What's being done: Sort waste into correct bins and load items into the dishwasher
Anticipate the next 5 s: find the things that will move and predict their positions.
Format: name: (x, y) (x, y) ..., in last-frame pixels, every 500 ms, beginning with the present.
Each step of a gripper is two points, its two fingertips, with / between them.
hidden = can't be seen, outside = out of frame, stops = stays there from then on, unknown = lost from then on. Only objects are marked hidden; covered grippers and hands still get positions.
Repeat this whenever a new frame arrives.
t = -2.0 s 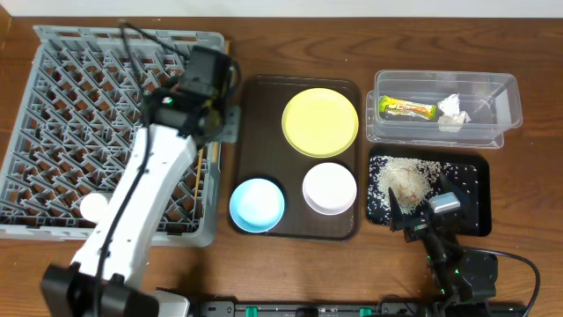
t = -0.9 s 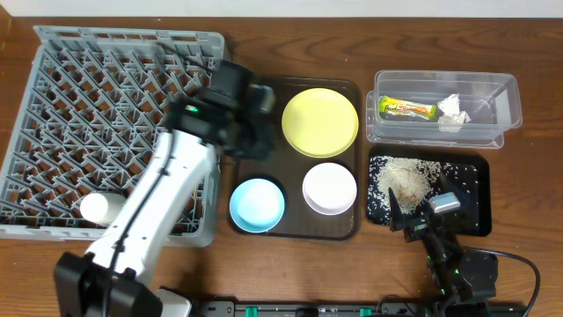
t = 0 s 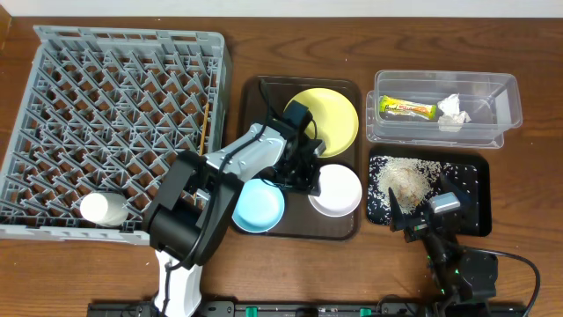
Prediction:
pale pink bowl: (335, 190) hidden hidden (150, 102) (162, 91) (166, 84) (165, 83) (165, 83) (167, 87) (169, 92) (179, 92)
left gripper: (320, 179)/(311, 192) (248, 156)/(240, 164) (168, 128)/(159, 134) (136, 105)/(132, 113) (146, 85)/(144, 94) (150, 76)/(148, 85) (148, 75)/(146, 84) (146, 75)/(145, 84) (152, 77)/(150, 85) (158, 79)/(156, 87) (173, 79)/(170, 86)

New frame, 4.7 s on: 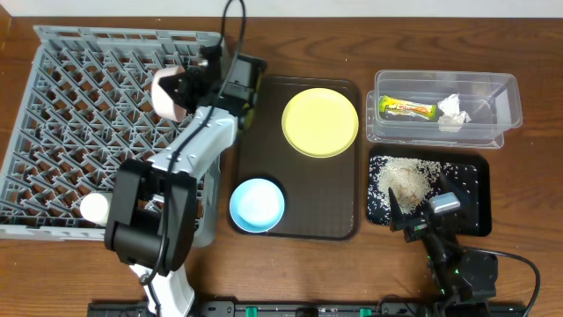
pale pink bowl: (170, 93) (184, 92) (222, 108) (263, 129) (268, 133) (276, 136) (257, 126) (196, 98) (161, 86) (172, 96) (190, 101)
yellow plate: (320, 122) (320, 122) (321, 122) (322, 122) (325, 120) (331, 116) stops
left gripper: (160, 80)/(157, 88) (179, 78)/(177, 85) (216, 101)/(212, 107) (254, 130)/(247, 135) (258, 132)/(250, 138) (265, 132)/(256, 140) (243, 122)/(236, 130) (180, 95)/(178, 104) (144, 82)/(143, 90) (153, 89)/(153, 97) (189, 111)/(188, 122)

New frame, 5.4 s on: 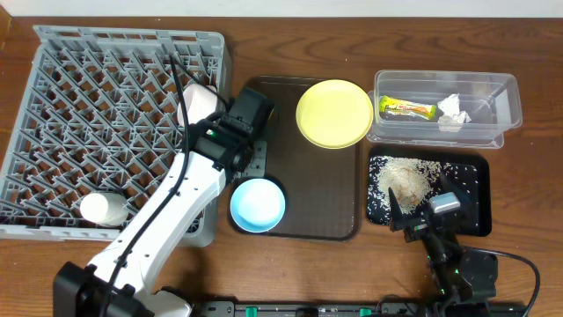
light blue bowl: (257, 205) (261, 203) (297, 191) (305, 188) (302, 191) (240, 158) (163, 114) (141, 138) (157, 142) (155, 144) (164, 147)
left gripper: (238, 145)/(230, 162) (279, 185)/(266, 196) (321, 184)/(311, 198) (297, 180)/(288, 192) (288, 187)/(278, 197) (227, 151)/(219, 159) (151, 104)/(144, 109) (123, 137)/(124, 145) (139, 138)/(140, 146) (137, 140)/(138, 148) (148, 148)/(149, 157)

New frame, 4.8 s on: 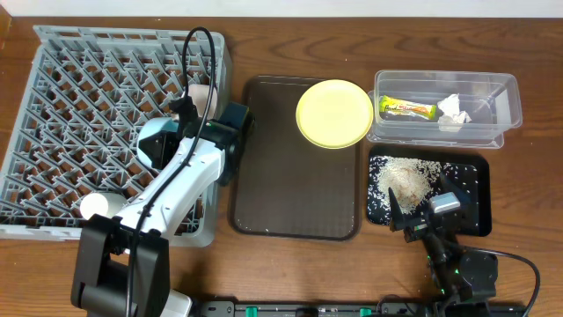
light blue bowl: (157, 143) (174, 154) hidden hidden (196, 165) stops
yellow plate: (334, 114) (334, 114) (334, 114) (334, 114) (337, 118) (345, 128) (352, 139) (291, 89) (150, 97) (115, 103) (121, 107)
clear plastic bin: (444, 108) (444, 108) (444, 108) (444, 108) (446, 109) (452, 109) (457, 110) stops
left gripper: (141, 142)/(141, 150) (160, 158)/(162, 167) (227, 160)/(218, 176) (284, 130)/(277, 144) (312, 128)/(309, 138) (315, 133)/(311, 141) (318, 138)/(314, 144) (247, 91)/(245, 96) (107, 113)/(107, 122) (81, 117)/(82, 125) (93, 116)/(92, 124)

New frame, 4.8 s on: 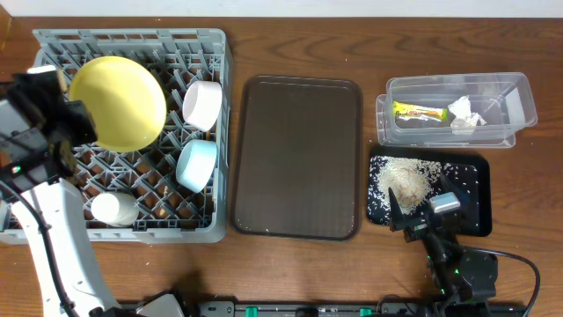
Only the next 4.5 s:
yellow plate: (117, 104) (126, 112) (138, 118) (145, 126) stops
left gripper: (85, 115)/(86, 124) (103, 116)/(102, 124) (126, 117)/(121, 124) (154, 128)/(156, 153) (191, 151)/(188, 185) (187, 161)/(200, 186) (172, 167)/(208, 181) (165, 173)/(214, 179) (169, 176)/(217, 181) (168, 176)/(216, 181)

